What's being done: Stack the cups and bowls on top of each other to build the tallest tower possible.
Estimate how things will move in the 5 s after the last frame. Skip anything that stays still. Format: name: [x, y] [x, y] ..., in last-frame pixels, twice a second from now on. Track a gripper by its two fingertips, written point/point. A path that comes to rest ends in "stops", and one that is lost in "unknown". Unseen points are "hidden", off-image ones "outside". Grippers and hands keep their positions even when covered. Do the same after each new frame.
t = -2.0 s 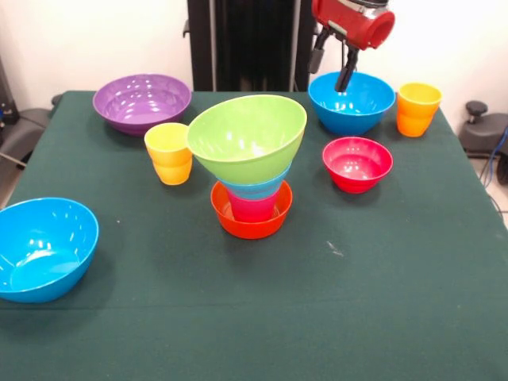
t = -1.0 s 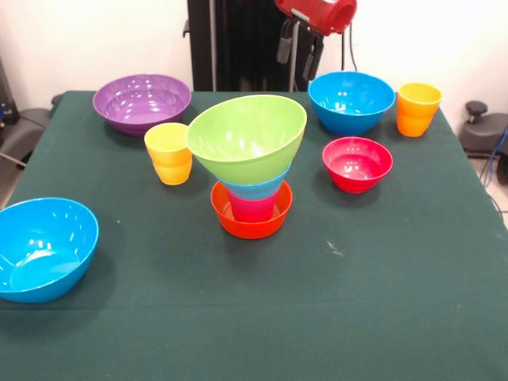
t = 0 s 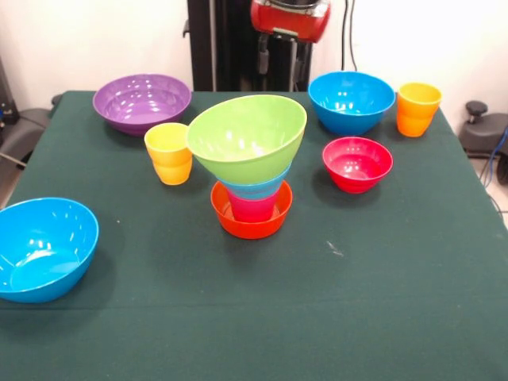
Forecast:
purple bowl: [142, 104] [142, 104] [142, 104] [142, 104] [142, 104] [147, 99] [157, 89] [144, 99] [141, 102] stops
gripper: [300, 80]/[274, 74] [277, 74]/[252, 70] [259, 78]/[235, 75] [236, 80]/[213, 77] [215, 80]/[193, 77] [218, 90]/[196, 90] [228, 102]/[207, 104] [216, 101]/[195, 101] [208, 100]/[187, 99] [204, 101]/[183, 100] [197, 106]/[176, 105]

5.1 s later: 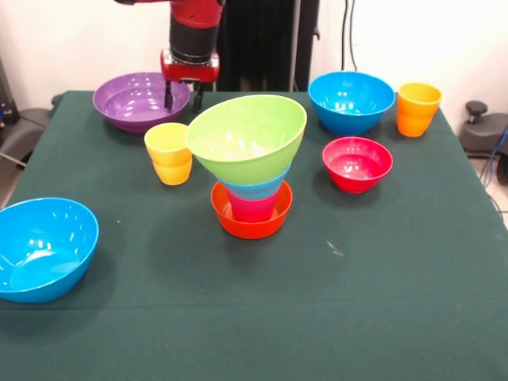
purple bowl: [141, 102] [141, 102] [141, 102] [139, 102] [136, 102] [125, 103] [120, 103] [120, 101] [130, 94] [137, 79] [145, 65]
gripper: [198, 107]/[177, 107] [199, 111]/[178, 111] [198, 111]/[178, 110] [197, 111]/[177, 110] [188, 109]/[179, 109] [175, 111]/[170, 110] [168, 108]/[166, 107] [168, 104]/[168, 104] [179, 101]/[179, 101] [187, 87]/[187, 87] [193, 74]/[193, 74]

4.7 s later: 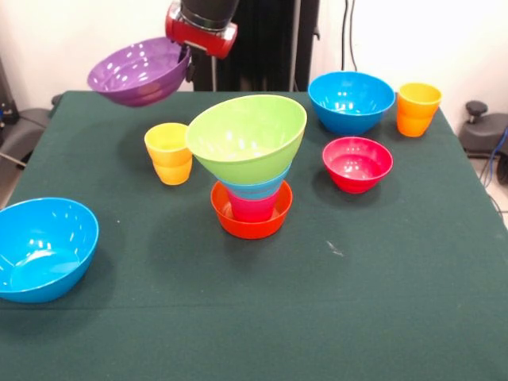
purple bowl: [140, 72] [149, 60] [161, 64] [162, 58] [162, 63] [188, 82] [232, 100] [259, 102] [244, 80] [217, 62] [207, 76]
gripper: [189, 82]/[189, 82] [198, 72]/[198, 72] [214, 74]/[214, 74] [221, 71]/[221, 71] [221, 73]/[221, 73] [239, 91]/[239, 91] [294, 110]/[294, 110] [327, 116]/[327, 116] [309, 96]/[309, 96] [277, 79]/[277, 79] [272, 95]/[272, 95]

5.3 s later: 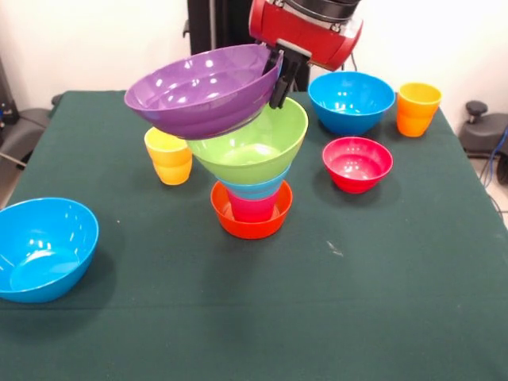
purple bowl: [204, 92] [205, 94] [214, 107] [224, 118] [227, 120] [227, 120] [229, 120] [230, 121] [231, 120] [228, 114] [226, 106]
gripper: [271, 105]/[271, 105] [271, 107]/[271, 107] [276, 119]/[276, 119] [286, 133]/[286, 133] [287, 134]/[287, 134] [286, 133]/[286, 133] [287, 132]/[287, 132] [289, 136]/[289, 136] [290, 135]/[290, 135] [288, 130]/[288, 130] [287, 124]/[287, 124]

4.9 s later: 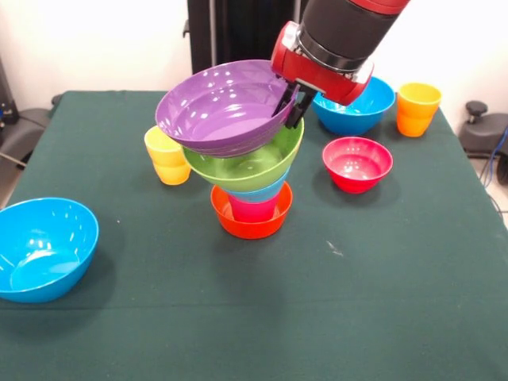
purple bowl: [226, 108] [226, 98] [230, 93] [239, 94] [244, 95] [243, 95] [243, 95] [242, 101] [236, 102] [229, 100] [229, 101]
gripper: [287, 126]/[287, 126] [286, 117]/[286, 117] [292, 111]/[292, 111] [302, 112]/[302, 112] [307, 112]/[307, 112] [307, 112]/[307, 112] [306, 112]/[306, 112] [306, 117]/[306, 117] [301, 118]/[301, 118] [291, 114]/[291, 114] [290, 115]/[290, 115]

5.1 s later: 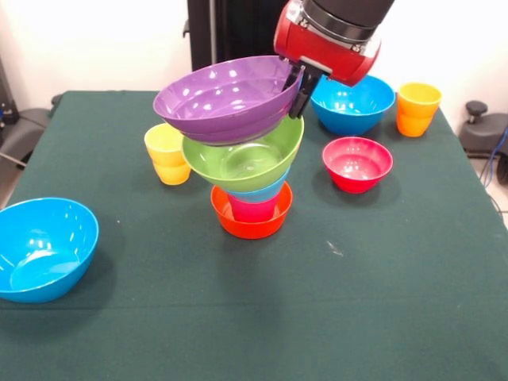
purple bowl: [229, 101] [234, 102] [243, 103] [252, 106] [254, 111] [253, 116] [248, 123] [241, 135] stops
gripper: [290, 115]/[290, 115] [292, 116]/[292, 116] [300, 117]/[300, 117] [313, 117]/[313, 117] [315, 123]/[315, 123] [312, 129]/[312, 129] [312, 131]/[312, 131] [321, 137]/[290, 123] [310, 135]/[279, 120] [309, 141]/[278, 127] [311, 142]/[279, 127]

